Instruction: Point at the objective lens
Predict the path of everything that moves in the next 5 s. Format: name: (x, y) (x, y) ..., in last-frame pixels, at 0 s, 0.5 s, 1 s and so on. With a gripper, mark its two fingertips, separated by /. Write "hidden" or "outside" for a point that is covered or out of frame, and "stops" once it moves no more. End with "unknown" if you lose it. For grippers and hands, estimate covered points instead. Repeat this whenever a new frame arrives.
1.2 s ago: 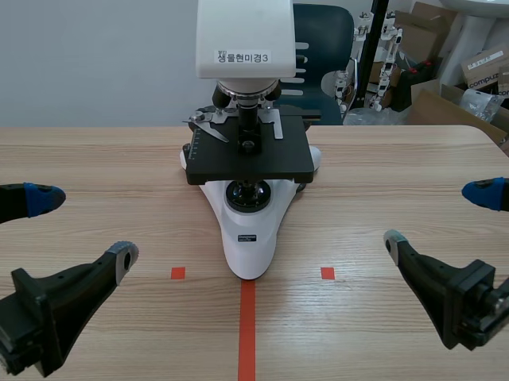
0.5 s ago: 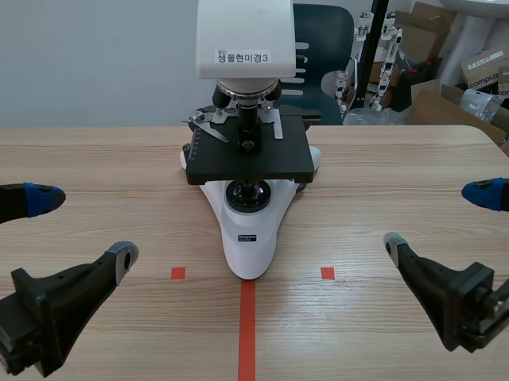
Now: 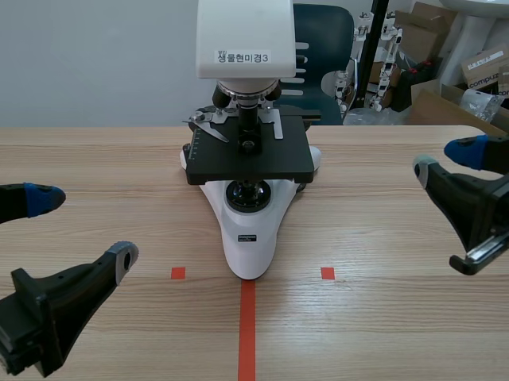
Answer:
robot's right gripper: (432, 164)/(462, 148) (419, 121)/(420, 121) (373, 116)/(373, 115) (325, 125)/(325, 124) (310, 124)/(311, 123) (310, 113)/(311, 112) stops

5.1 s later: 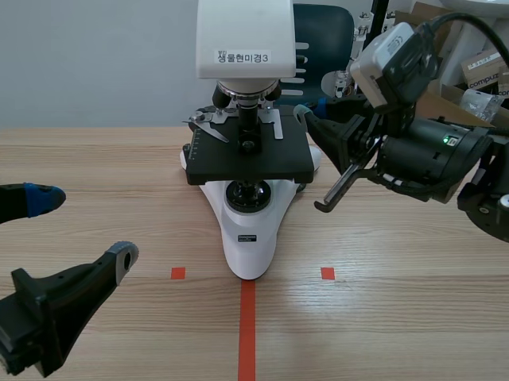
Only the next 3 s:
robot's right gripper: (310, 112)/(310, 111) (310, 112)/(310, 111) (310, 142)/(337, 115) (412, 191)/(466, 154) (410, 164)/(479, 129) (385, 178)/(448, 141) (374, 187)/(436, 149)

